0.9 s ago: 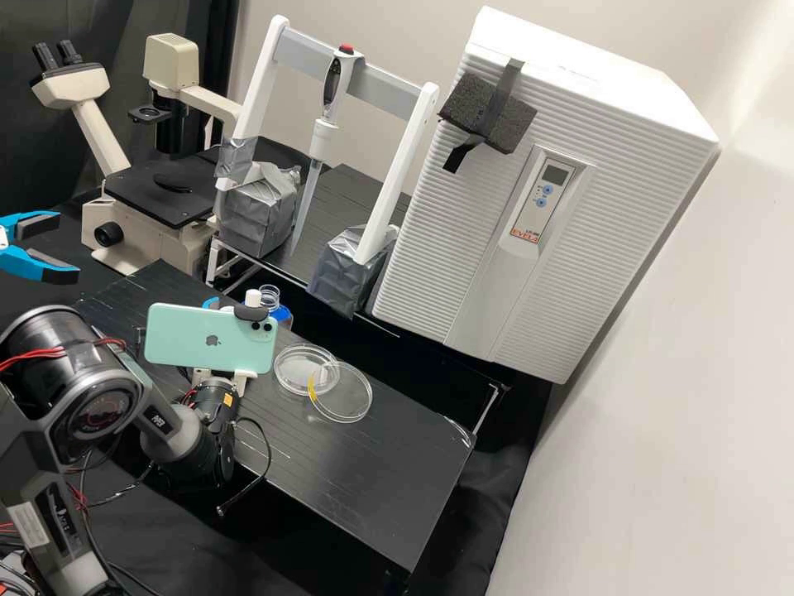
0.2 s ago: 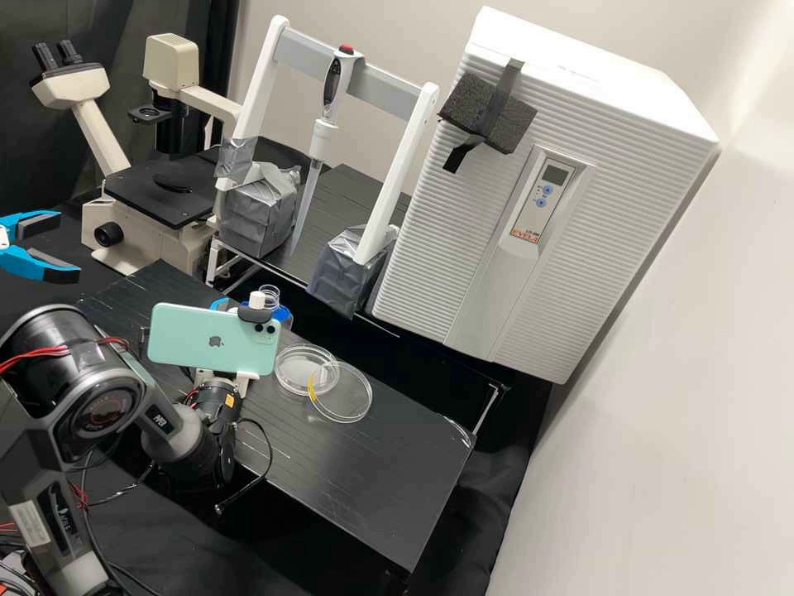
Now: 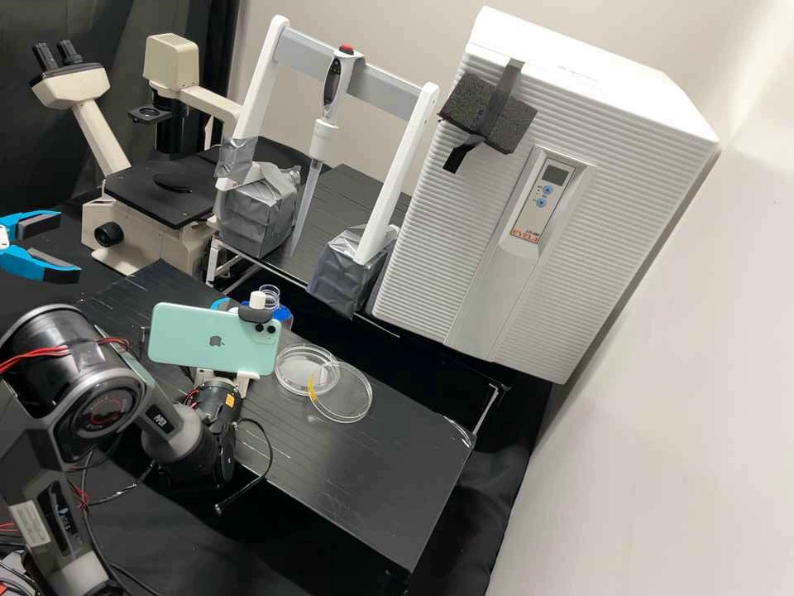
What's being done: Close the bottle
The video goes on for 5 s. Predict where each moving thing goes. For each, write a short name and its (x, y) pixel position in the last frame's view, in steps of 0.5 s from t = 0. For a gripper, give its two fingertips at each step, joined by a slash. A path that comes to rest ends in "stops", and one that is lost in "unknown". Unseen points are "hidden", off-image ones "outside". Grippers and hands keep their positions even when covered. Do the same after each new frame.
robot's right gripper: (257, 310)/(231, 305) (275, 258)/(250, 253) (280, 269)/(256, 264) (280, 269)/(255, 263) (284, 273)/(261, 267) (288, 274)/(264, 267) (290, 275)/(267, 267) (287, 278)/(264, 269) (287, 277)/(264, 269) (324, 301)/(221, 262) (319, 293)/(212, 258)

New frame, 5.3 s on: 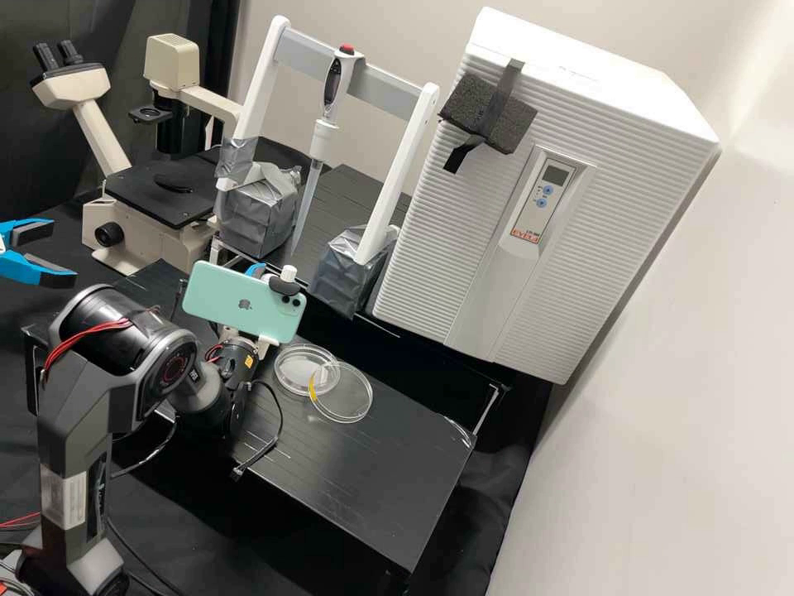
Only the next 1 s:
robot's right gripper: (287, 277)/(264, 269) (323, 301)/(221, 261) (324, 301)/(221, 263)

